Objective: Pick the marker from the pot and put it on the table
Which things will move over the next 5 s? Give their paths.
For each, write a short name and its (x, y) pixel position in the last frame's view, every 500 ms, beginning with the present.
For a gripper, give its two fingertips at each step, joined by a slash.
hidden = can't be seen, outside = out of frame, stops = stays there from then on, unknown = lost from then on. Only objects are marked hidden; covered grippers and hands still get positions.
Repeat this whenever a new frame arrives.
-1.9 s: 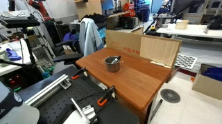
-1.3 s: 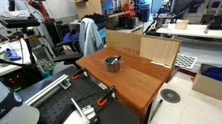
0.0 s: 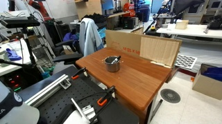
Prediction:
gripper: outside/(87, 1) outside/(87, 3) (106, 17)/(98, 16) (112, 37)/(106, 34) (113, 53)/(109, 47) (114, 54)/(110, 49) (114, 54)/(110, 49) (114, 54)/(110, 49) (116, 57)/(112, 51) (117, 59)/(114, 52) (120, 61)/(116, 55)

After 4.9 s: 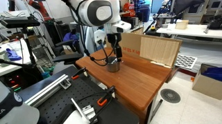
black and white marker: (115, 61) (115, 61) (115, 60) (116, 60) (115, 56) (114, 45) (109, 43) (103, 48) (99, 56) stops
gripper: (119, 61)/(116, 54) (121, 61)/(119, 58) (122, 59)/(121, 58) (122, 58)/(121, 57) (122, 54)/(120, 52) (122, 40)/(121, 39) (116, 36)/(115, 35) (110, 45)/(109, 43) (105, 55)/(104, 54) (106, 57)/(105, 56) (107, 58)/(105, 54)

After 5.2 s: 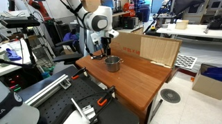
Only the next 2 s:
gripper: (108, 58)/(105, 53) (109, 57)/(106, 51) (110, 48)/(107, 43) (110, 41)/(107, 36) (110, 41)/(107, 36)

